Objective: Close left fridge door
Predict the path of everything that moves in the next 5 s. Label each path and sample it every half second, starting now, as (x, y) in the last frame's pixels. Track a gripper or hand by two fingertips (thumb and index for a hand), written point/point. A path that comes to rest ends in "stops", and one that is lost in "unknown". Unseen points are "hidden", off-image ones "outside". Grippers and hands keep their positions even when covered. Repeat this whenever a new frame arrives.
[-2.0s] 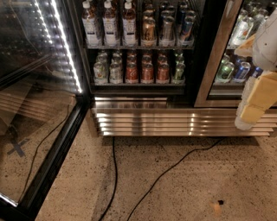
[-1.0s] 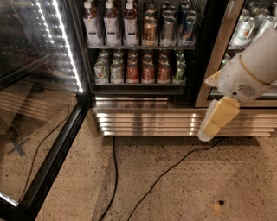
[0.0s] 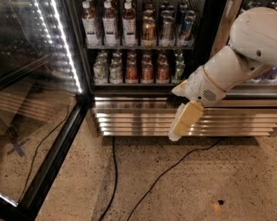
robot gripper: (173, 91)/(172, 139) (145, 114)/(152, 158) (135, 125)/(143, 163) (134, 137)/(139, 152) (132, 144)/(134, 147) (121, 140)/(123, 143) (117, 135)/(119, 138) (116, 137)/(117, 140) (121, 143)/(123, 146) (126, 144)/(127, 149) (129, 146)/(130, 150)

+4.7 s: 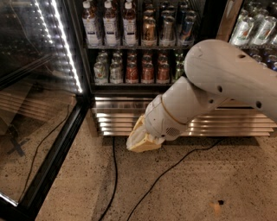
glass fridge door with steel frame: (38, 97) (38, 97) (38, 97) (38, 97) (38, 97) (38, 97) (43, 94) (51, 88) (77, 76) (144, 72) (204, 76)
robot gripper: (127, 145)/(129, 149) (130, 147)/(131, 151) (132, 149)/(134, 154) (131, 171)/(133, 176) (122, 189)/(124, 194) (123, 188)/(125, 194) (130, 186)/(131, 192) (139, 183)/(139, 189) (142, 182)/(142, 188) stops

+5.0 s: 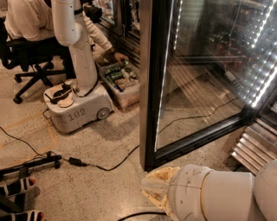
glass fridge door with steel frame: (204, 76) (233, 88) (243, 99) stops
robot gripper: (142, 181)/(142, 187) (143, 181)/(143, 187) (142, 181)/(142, 187) (133, 177)/(133, 183) (119, 172)/(119, 178) (106, 167)/(105, 173) (88, 157)/(87, 162) (90, 153)/(90, 158) (101, 144)/(100, 149) (115, 133)/(114, 138) (119, 129)/(118, 134)
seated person's hand: (128, 59)/(124, 64) (113, 14)/(115, 18) (142, 10)/(145, 16) stops

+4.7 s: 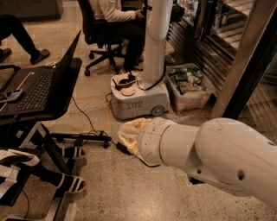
robot gripper: (120, 129)/(119, 134) (119, 129)/(117, 134) (126, 124)/(124, 128) (134, 117)/(131, 120) (135, 116)/(132, 118) (145, 117)/(142, 119) (145, 115)/(142, 117) (144, 113)/(142, 115) (149, 113)/(147, 114) stops
seated person's hand: (141, 10)/(144, 16) (140, 10)/(143, 16) (137, 11)/(140, 16) (134, 11)/(137, 17) (130, 12)/(133, 17) (130, 12)/(133, 17) (130, 12)/(133, 17) (130, 11)/(133, 17) (131, 10)/(134, 15) stops

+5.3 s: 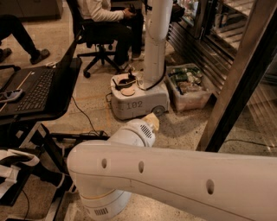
glass fridge door with steel frame: (243, 99) (243, 99) (243, 99) (243, 99) (243, 99) (243, 99) (247, 124) (243, 133) (221, 84) (215, 85) (232, 95)
robot gripper: (154, 113)/(151, 114) (159, 111)/(157, 111) (158, 109)/(156, 109) (158, 107)/(156, 107) (158, 105)/(156, 104) (158, 101)/(156, 100) (159, 98)/(157, 97) (160, 96)/(158, 96) (160, 97)/(158, 96) (150, 98)/(148, 97) (155, 97)/(153, 96)
seated person's hand: (130, 8)/(135, 14) (128, 7)/(134, 12) (128, 5)/(133, 10) (129, 2)/(134, 6) (131, 0)/(135, 2) (124, 0)/(129, 3) (133, 2)/(138, 6) (120, 5)/(125, 11) (58, 11)/(66, 18) (56, 10)/(62, 17) (84, 6)/(89, 12)

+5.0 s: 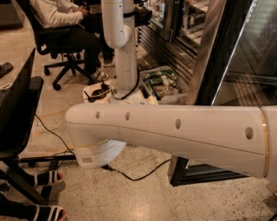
glass fridge door with steel frame: (232, 95) (235, 108) (214, 88) (187, 83) (184, 83) (181, 83) (160, 78) (133, 74) (123, 76) (127, 77) (132, 78)
robot gripper: (155, 97)/(153, 96) (157, 97)/(155, 96) (156, 97)/(154, 96) (144, 98)/(142, 97) (149, 97)/(147, 97) (153, 97)/(150, 96) (150, 98)/(147, 97) (153, 97)/(151, 96) (155, 97)/(152, 96) stops
seated person's hand: (84, 6)/(89, 12) (183, 49)/(181, 55) outside outside outside outside outside outside outside outside outside

